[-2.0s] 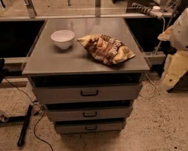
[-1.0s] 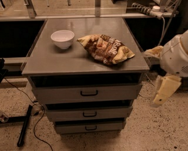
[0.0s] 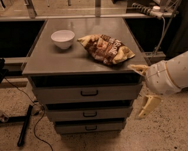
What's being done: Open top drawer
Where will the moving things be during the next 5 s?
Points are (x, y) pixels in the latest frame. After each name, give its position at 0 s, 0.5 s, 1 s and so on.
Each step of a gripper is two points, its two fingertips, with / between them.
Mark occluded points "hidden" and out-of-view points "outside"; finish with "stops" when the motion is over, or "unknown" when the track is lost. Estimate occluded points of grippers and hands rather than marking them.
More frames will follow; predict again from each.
white gripper with yellow fingers: (128, 67)/(137, 119) (122, 70)/(129, 118) (117, 74)/(121, 116) (113, 76)/(115, 116) (113, 76)/(115, 114) (114, 76)/(116, 113) (114, 78)/(116, 112) (114, 78)/(115, 108) (113, 81)/(112, 101) (113, 84)/(112, 96) (113, 86)/(113, 96)

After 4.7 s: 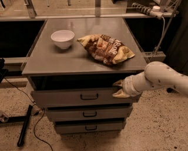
grey drawer with black handle: (88, 92) (88, 93) (88, 94) (88, 94) (88, 94) (88, 95) (88, 95) (88, 98) stops
white gripper with yellow fingers: (113, 85)/(112, 95) (113, 87)/(113, 96) (113, 89)/(113, 98) (114, 89)/(114, 100) (117, 88)/(117, 108) (121, 88)/(119, 107) (124, 89)/(122, 106) (124, 96)/(123, 104) (124, 98)/(123, 106) (124, 97)/(123, 105) (123, 96)/(123, 104)

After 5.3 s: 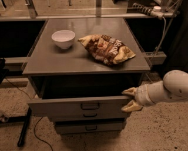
grey drawer with black handle: (88, 97) (88, 96) (88, 96) (88, 99) (88, 101) (88, 102) (88, 102) (88, 103) (88, 105) (88, 106) (88, 107)
white gripper with yellow fingers: (122, 93)/(122, 109) (123, 88)/(123, 117) (123, 90)/(121, 111) (122, 97)/(122, 109) (123, 101)/(124, 112) (123, 103)/(124, 113) (123, 104)/(124, 114) (123, 105)/(124, 116) (125, 109)/(125, 119) (126, 112)/(127, 123) (126, 113)/(127, 124)

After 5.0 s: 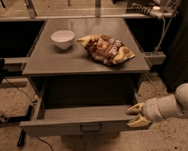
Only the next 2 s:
grey drawer with black handle: (88, 107) (88, 107) (88, 108) (88, 111) (88, 111)
white gripper with yellow fingers: (126, 113)/(127, 124) (127, 111)/(127, 126) (131, 109)/(130, 129) (131, 116)/(134, 135) (136, 106)/(142, 150)

